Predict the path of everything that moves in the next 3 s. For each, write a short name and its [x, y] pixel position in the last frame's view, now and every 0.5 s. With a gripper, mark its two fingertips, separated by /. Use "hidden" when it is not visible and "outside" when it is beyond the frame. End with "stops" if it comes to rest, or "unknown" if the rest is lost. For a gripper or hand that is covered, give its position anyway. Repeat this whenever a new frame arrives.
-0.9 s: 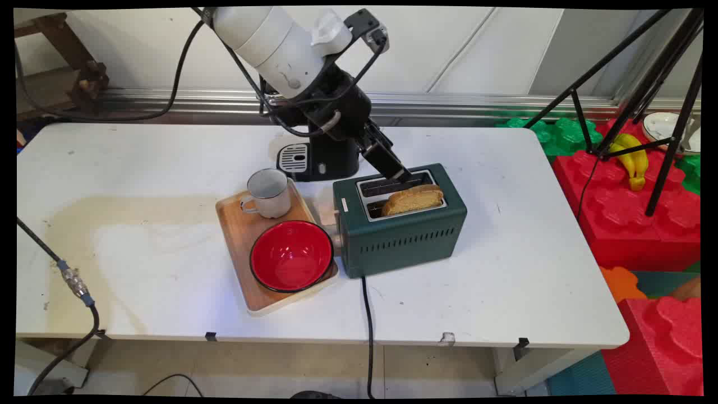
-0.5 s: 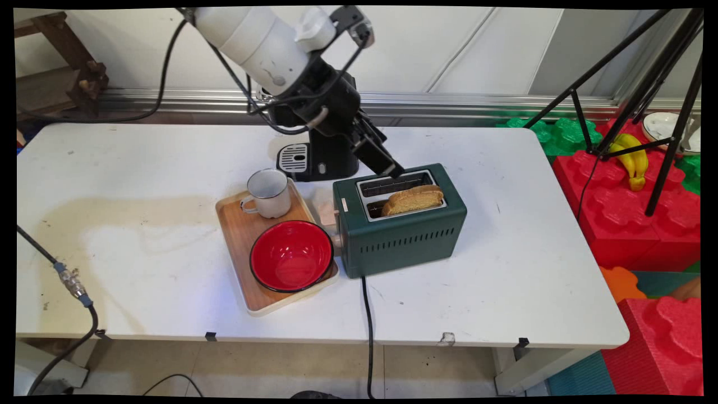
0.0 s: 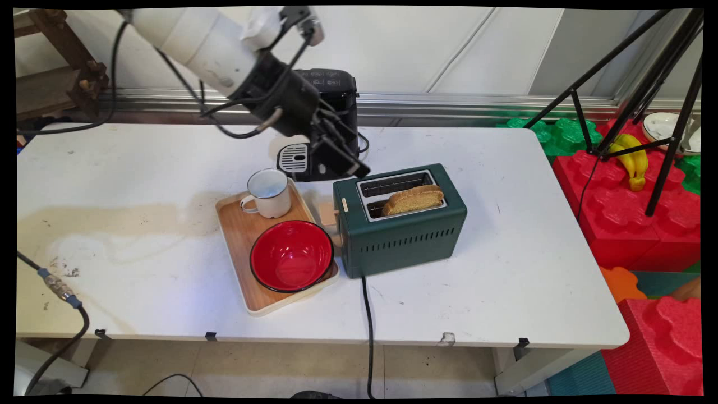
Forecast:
black robot gripper: [360, 177]/[368, 171] [329, 189]/[337, 182] [324, 198]/[332, 190] [324, 193]/[331, 186] [325, 202]/[332, 195] [326, 212]/[333, 206] [328, 220]/[334, 213]

